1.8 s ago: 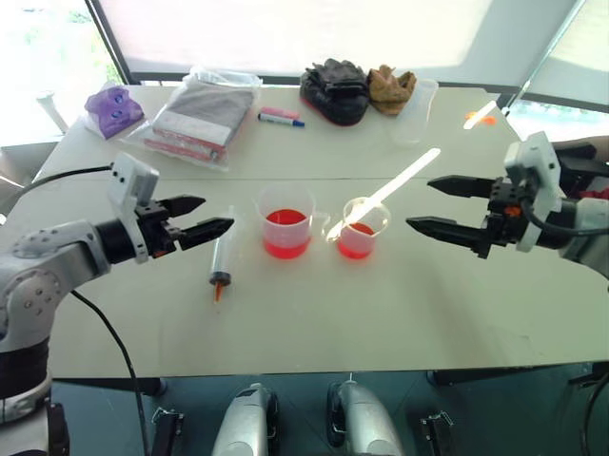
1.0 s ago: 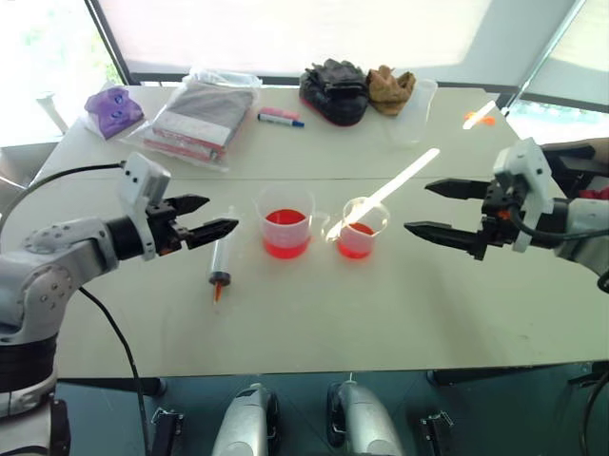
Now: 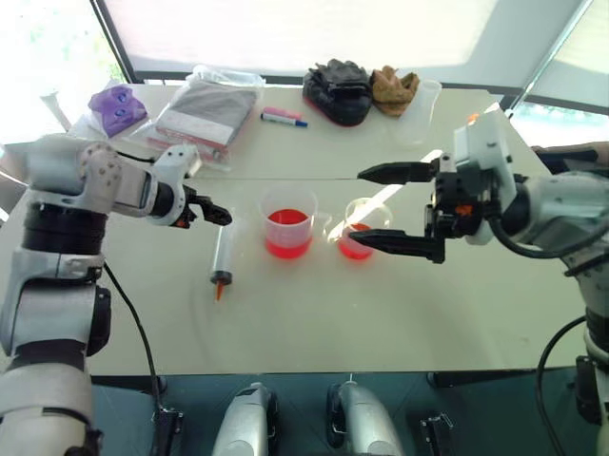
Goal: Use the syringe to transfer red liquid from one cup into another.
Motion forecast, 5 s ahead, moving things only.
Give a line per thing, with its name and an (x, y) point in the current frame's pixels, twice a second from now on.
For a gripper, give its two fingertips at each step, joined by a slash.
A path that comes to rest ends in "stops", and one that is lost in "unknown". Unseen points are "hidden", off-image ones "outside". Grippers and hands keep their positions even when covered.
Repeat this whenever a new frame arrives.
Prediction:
clear syringe with orange tip: (224, 252) (245, 249) (250, 249) (252, 249) (251, 248) (235, 248) (219, 249) (224, 185) (262, 98) (288, 127) (293, 156)
left gripper: (211, 201)/(231, 221) (219, 220)/(235, 238) (209, 203)/(230, 226) (226, 201)/(250, 227) (245, 218)/(265, 238) (235, 219)/(253, 236) (225, 220)/(240, 234) (236, 149)/(250, 159) (274, 54)/(292, 62) (299, 89)/(317, 100) (305, 123)/(321, 135)
right gripper: (358, 176)/(348, 235) (357, 178)/(341, 232) (362, 178)/(343, 231) (364, 180)/(344, 230) (365, 176)/(343, 224) (365, 176)/(342, 224) (365, 177)/(341, 224) (392, 146)/(361, 188) (438, 80)/(394, 120) (427, 52)/(375, 105) (377, 66)/(332, 126)

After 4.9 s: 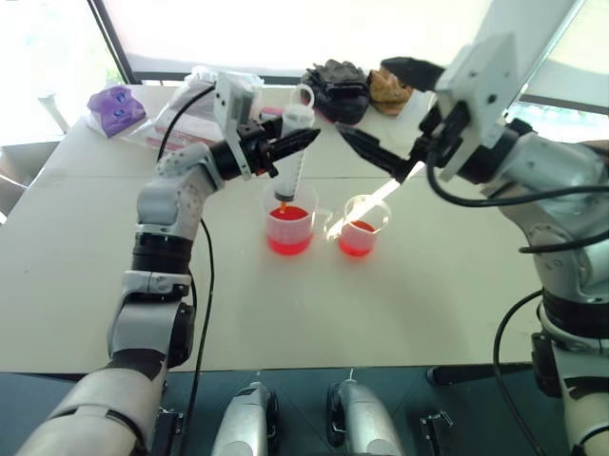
clear syringe with orange tip: (292, 152) (296, 171) (297, 183) (292, 184) (291, 182) (292, 173) (294, 166) (296, 160) (326, 120) (377, 101) (399, 141)
left gripper: (304, 119)/(321, 130) (308, 140)/(324, 153) (308, 153)/(324, 166) (303, 152)/(319, 166) (300, 150)/(317, 164) (297, 149)/(313, 163) (299, 145)/(315, 159) (302, 141)/(319, 154) (333, 101)/(354, 114) (386, 79)/(411, 94) (407, 122)/(430, 137)
right gripper: (382, 62)/(336, 124) (360, 84)/(318, 133) (333, 105)/(305, 137) (297, 123)/(301, 137) (296, 122)/(300, 134) (297, 108)/(297, 122) (326, 115)/(317, 140) (360, 129)/(342, 167) (417, 125)/(390, 166) (490, 104)/(449, 142) (505, 62)/(457, 104)

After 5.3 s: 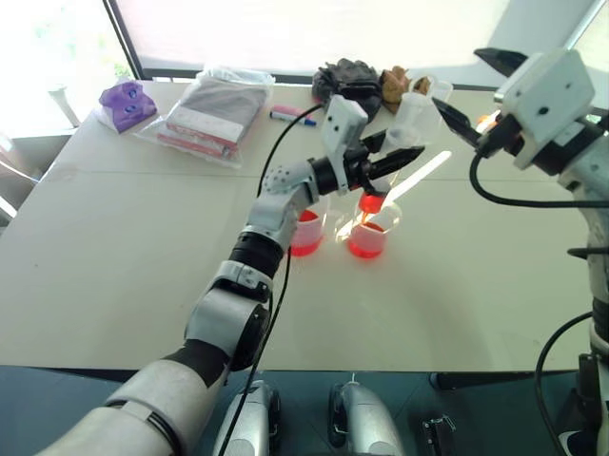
clear syringe with orange tip: (393, 151) (410, 154) (403, 159) (404, 160) (408, 163) (408, 169) (384, 160) (325, 138) (267, 116) (231, 204) (218, 251)
left gripper: (402, 131)/(424, 147) (418, 134)/(441, 150) (412, 139)/(434, 157) (414, 138)/(435, 157) (420, 139)/(442, 159) (423, 138)/(445, 160) (399, 127)/(421, 147) (337, 104)/(357, 119) (276, 82)/(293, 92) (238, 170)/(252, 180) (224, 218)/(238, 228)
right gripper: (474, 51)/(432, 98) (491, 48)/(446, 99) (462, 58)/(435, 101) (437, 82)/(435, 98) (442, 91)/(440, 105) (437, 105)/(434, 118) (444, 110)/(434, 126) (465, 113)/(440, 139) (487, 116)/(446, 151) (426, 173)/(403, 212) (394, 210)/(381, 249)

